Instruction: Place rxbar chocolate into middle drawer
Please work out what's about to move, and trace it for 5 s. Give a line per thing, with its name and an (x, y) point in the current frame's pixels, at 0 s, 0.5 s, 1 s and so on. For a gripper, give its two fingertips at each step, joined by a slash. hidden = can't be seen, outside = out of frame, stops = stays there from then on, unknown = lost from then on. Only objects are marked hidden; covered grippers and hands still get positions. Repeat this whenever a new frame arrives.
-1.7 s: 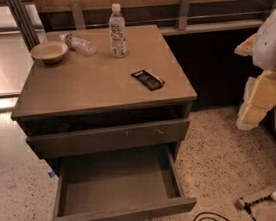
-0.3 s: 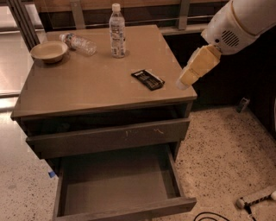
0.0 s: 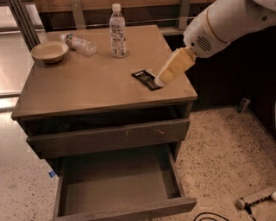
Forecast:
robot gripper with yellow fingers: (159, 83)/(171, 60) (157, 80)/(170, 57) (152, 81)/(164, 60) (145, 82)/(158, 63) (139, 81)/(154, 65) (138, 84)/(154, 68) (138, 86)/(154, 70) (137, 87)/(152, 72) (134, 89)/(150, 73) stops

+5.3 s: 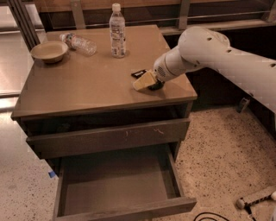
black rxbar chocolate bar: (148, 80) (145, 79) (142, 74) (145, 75) (152, 81) (157, 88) (157, 92) (156, 122) (154, 145) (149, 151) (143, 157)
robot gripper with yellow fingers: (135, 87)/(147, 73) (137, 83)/(145, 73) (135, 76)/(142, 68) (140, 78)/(147, 69) (149, 85)/(153, 73) (155, 93)/(157, 78) (155, 99)/(157, 83) (155, 129)/(156, 113) (153, 153)/(153, 137) (147, 158)/(147, 143) (141, 164)/(141, 148)

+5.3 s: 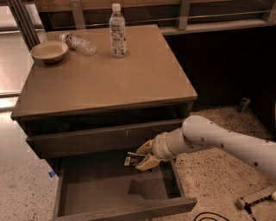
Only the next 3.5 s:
black rxbar chocolate bar: (139, 161) (135, 170) (130, 178) (127, 185) (125, 190) (125, 190) (127, 189) (128, 187)
robot gripper with yellow fingers: (138, 168)/(138, 152) (135, 177)/(134, 161) (131, 185)/(130, 170) (128, 191)/(127, 176) (125, 196)/(125, 181) (125, 196)/(125, 181) (125, 196)/(125, 178) (125, 196)/(125, 175)

